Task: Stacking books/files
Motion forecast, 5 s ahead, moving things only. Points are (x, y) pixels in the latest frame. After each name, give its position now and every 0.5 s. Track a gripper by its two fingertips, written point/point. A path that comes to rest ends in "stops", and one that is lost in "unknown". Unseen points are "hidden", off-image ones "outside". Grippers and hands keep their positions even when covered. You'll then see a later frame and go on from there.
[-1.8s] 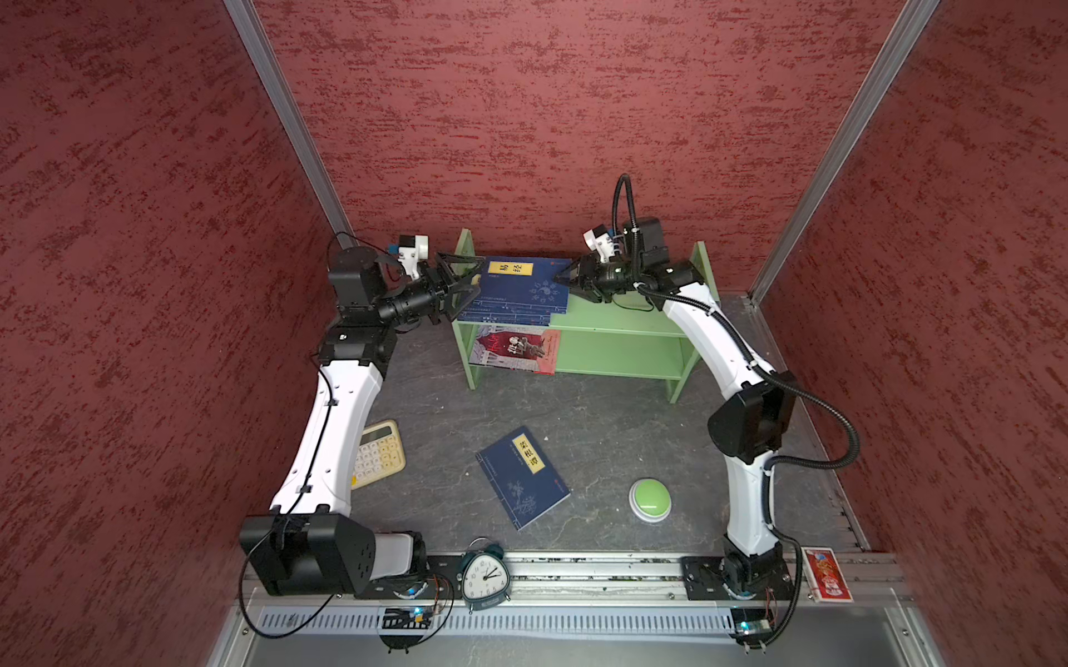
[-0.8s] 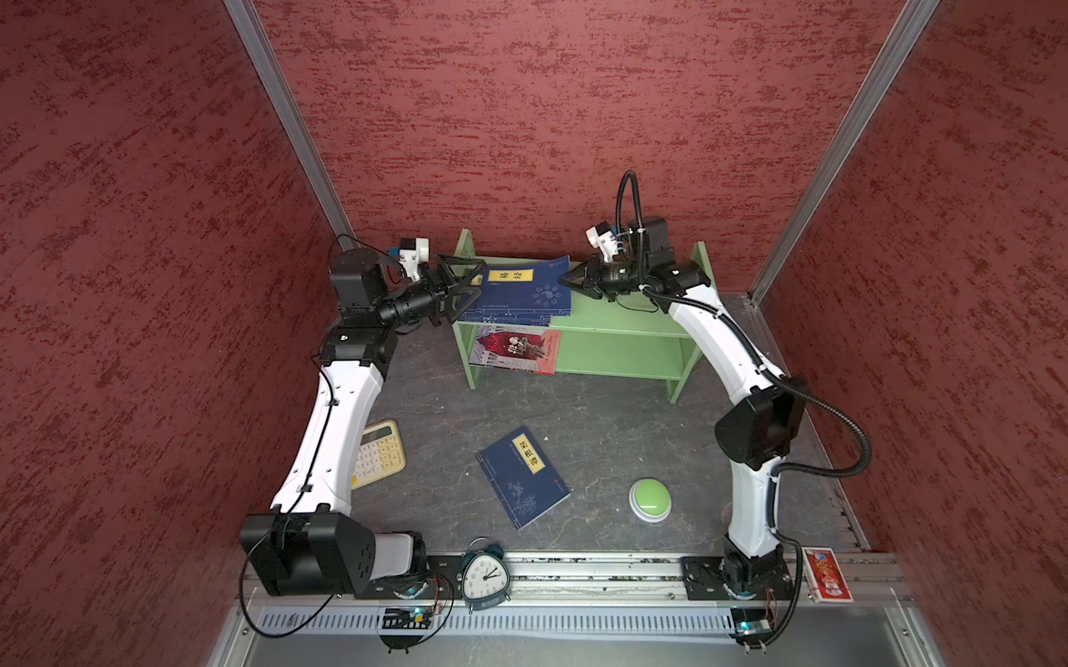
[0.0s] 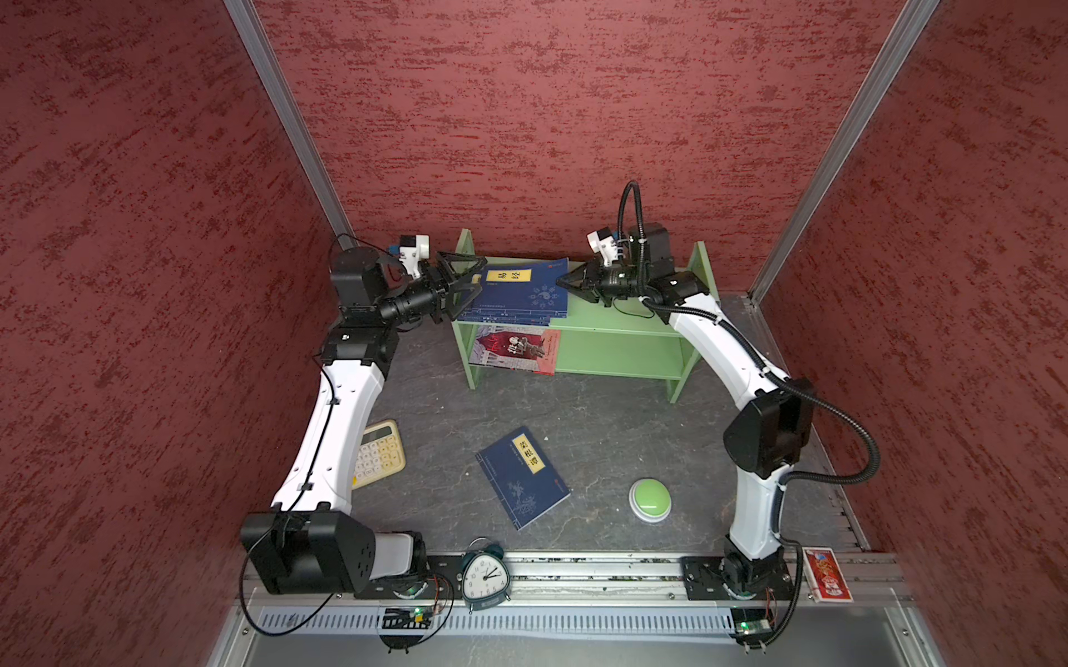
robot's left gripper: (481, 286)/(485, 260) (482, 286)/(486, 260) (482, 285)/(486, 260) (482, 284)/(486, 259) (482, 284)/(486, 259) (482, 284)/(486, 259) (482, 284)/(486, 259) (481, 299)/(490, 274) (482, 409)/(500, 382) (481, 464)/(510, 436) (482, 479)/(515, 456)
robot's right gripper: (558, 281)/(559, 282) (549, 279)/(550, 281) (549, 279)/(551, 281) (544, 277)/(552, 284) (551, 273)/(560, 280) (552, 276)/(556, 279) (550, 276)/(555, 279) (560, 261)/(573, 267) (633, 340)/(650, 334) (558, 450)/(578, 444) (543, 462)/(564, 458)

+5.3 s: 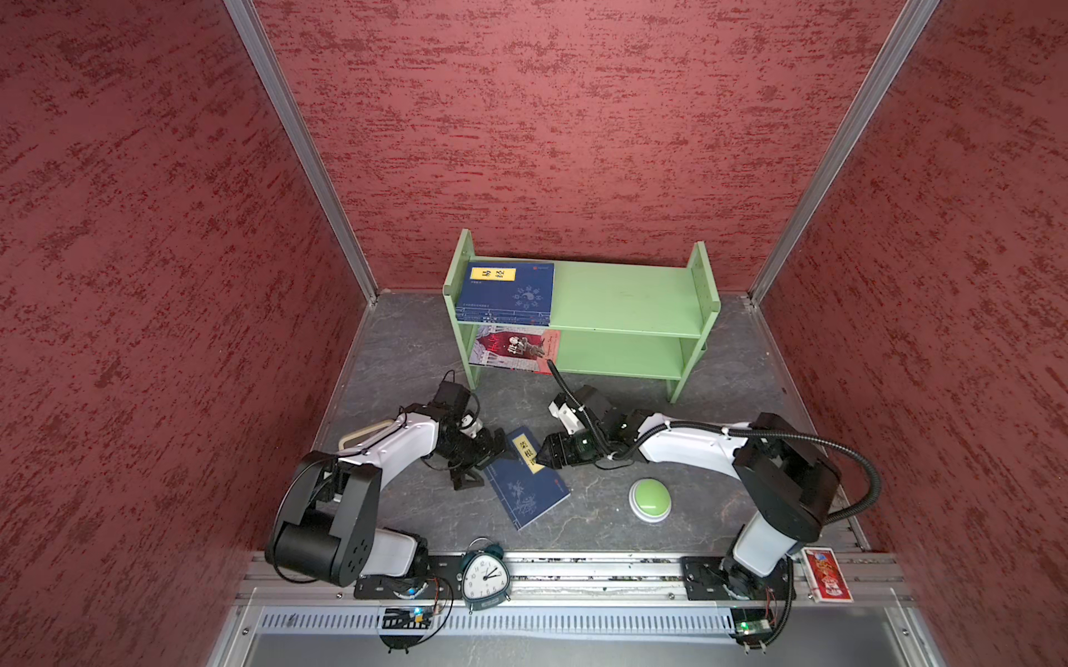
blue book with long yellow label: (522, 475) (532, 474) (533, 467) (528, 466) (525, 465) (524, 462) (526, 454) (529, 445) (545, 412) (561, 331) (545, 268)
robot's left gripper: (485, 482)/(517, 459) (500, 473)/(528, 450) (504, 467)/(528, 443) (497, 460)/(521, 436) (496, 460)/(520, 438) (503, 458)/(521, 435) (510, 446)/(512, 444) (511, 435)/(512, 433) (528, 405)/(530, 404) (540, 324)/(542, 323) (515, 254)/(516, 252)
robot's right gripper: (537, 460)/(559, 458) (535, 467)/(557, 465) (535, 464)/(555, 465) (533, 462)/(553, 465) (532, 462)/(552, 465) (529, 459)/(549, 462) (530, 455)/(551, 458) (544, 442)/(565, 446) (577, 426)/(597, 428) (614, 382)/(628, 383) (569, 340)/(578, 346)

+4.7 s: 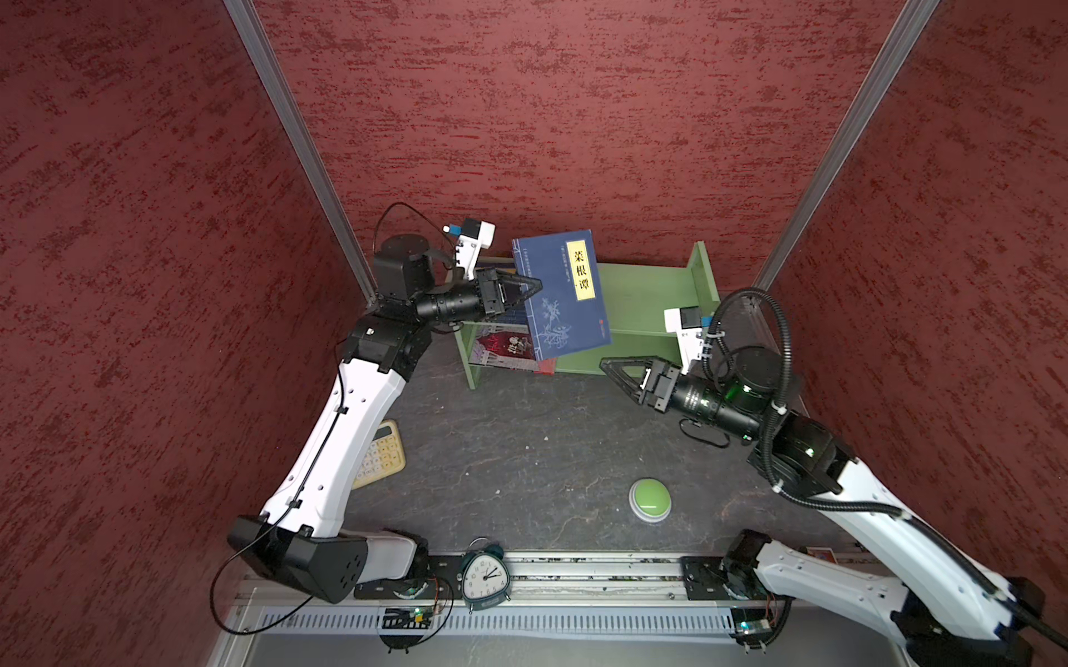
blue book with long yellow label: (561, 295) (534, 250) (524, 255) (525, 259) (528, 258) (538, 246) (545, 260) (531, 281) (522, 286) stops
robot's left gripper: (538, 286)/(539, 285) (510, 247)/(511, 245) (501, 254)/(502, 252) (503, 259)/(503, 256) (500, 269)/(501, 260) (481, 288)/(484, 265) (455, 270)/(457, 248) (458, 267)/(460, 246) (465, 267)/(467, 247) stops
robot's right gripper: (601, 364)/(611, 366) (552, 330)/(561, 337) (545, 298)/(549, 308) (543, 285)/(544, 290) (544, 284)/(545, 286) (558, 263)/(559, 264) (570, 276)/(570, 278) (556, 293)/(557, 295) (548, 288)/(554, 294) (556, 285)/(567, 294) (562, 276)/(571, 284)

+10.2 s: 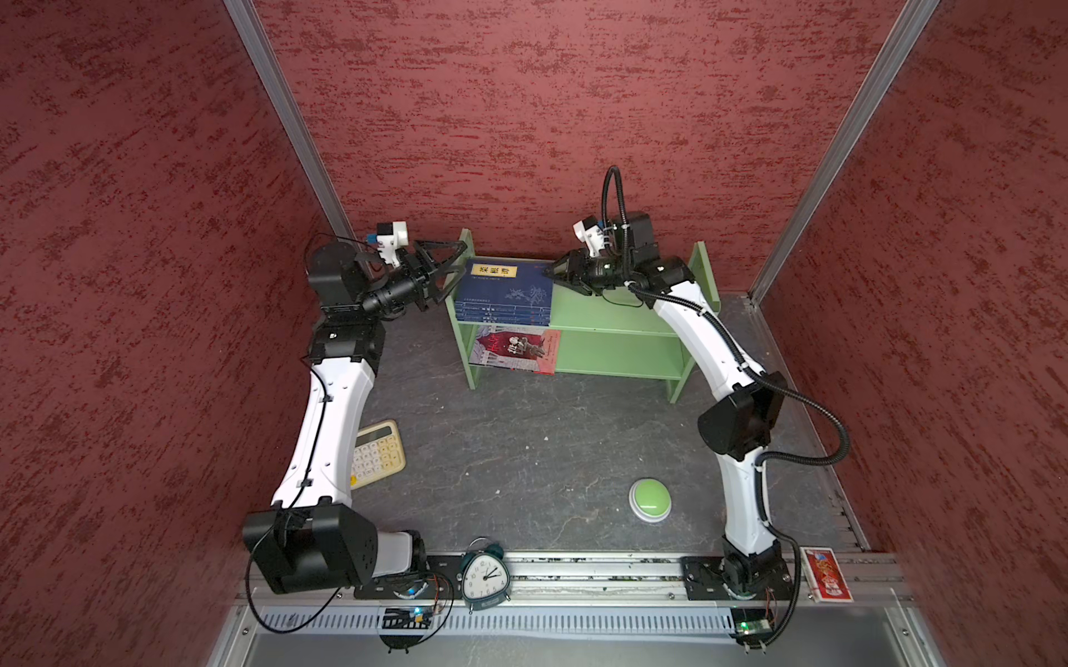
robot's left gripper: (464, 267)/(464, 245) (464, 268)/(464, 246) (454, 312)/(458, 290) (460, 360)/(466, 339) (480, 390)/(490, 371) (493, 397)/(504, 380) (493, 393)/(504, 377) stops
robot's right gripper: (547, 270)/(556, 277) (550, 273)/(563, 281) (588, 304)/(599, 305) (568, 432)/(571, 431) (545, 422)/(546, 422) (537, 395)/(538, 396) (542, 385)/(543, 386) (541, 379)/(542, 380) stops

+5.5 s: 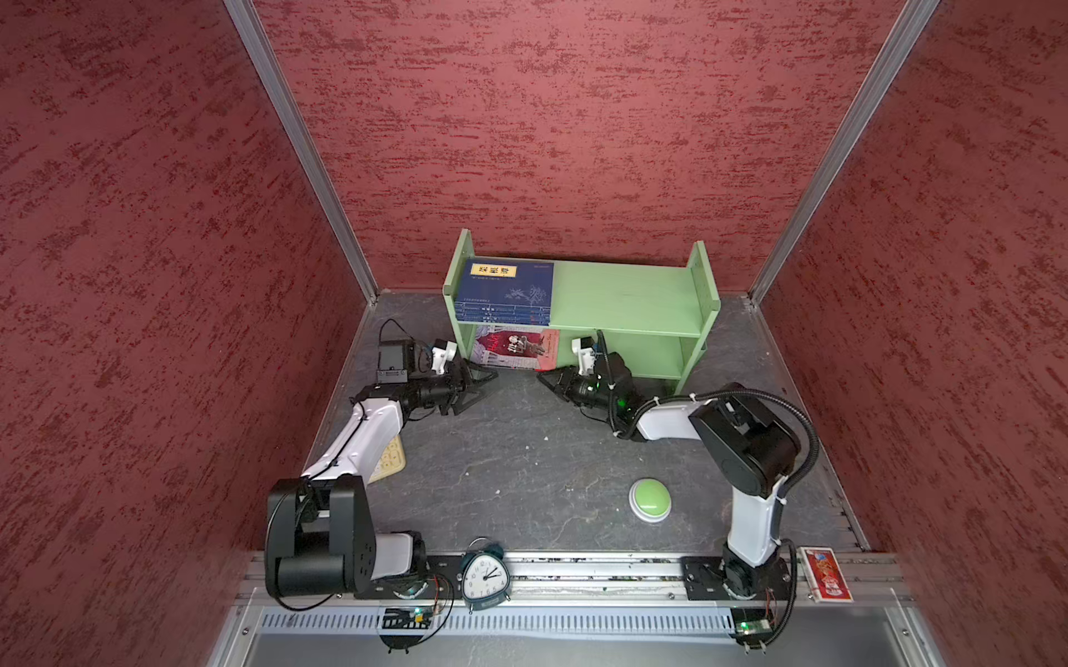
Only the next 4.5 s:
robot's left gripper: (486, 392)/(496, 374) (484, 391)/(495, 373) (478, 391)/(488, 373) (459, 385)/(469, 367) (412, 371)/(432, 351) (405, 380)/(431, 368) (405, 387)/(433, 378) (407, 372)/(438, 368) (419, 376)/(454, 378) (422, 364)/(459, 365)
robot's right gripper: (540, 373)/(541, 374) (541, 372)/(541, 373) (543, 374)/(545, 376) (554, 380)/(557, 382) (586, 378)/(607, 377) (682, 327)/(727, 336) (735, 362)/(777, 382) (726, 385)/(766, 402) (712, 378)/(751, 389) (707, 365)/(746, 375)

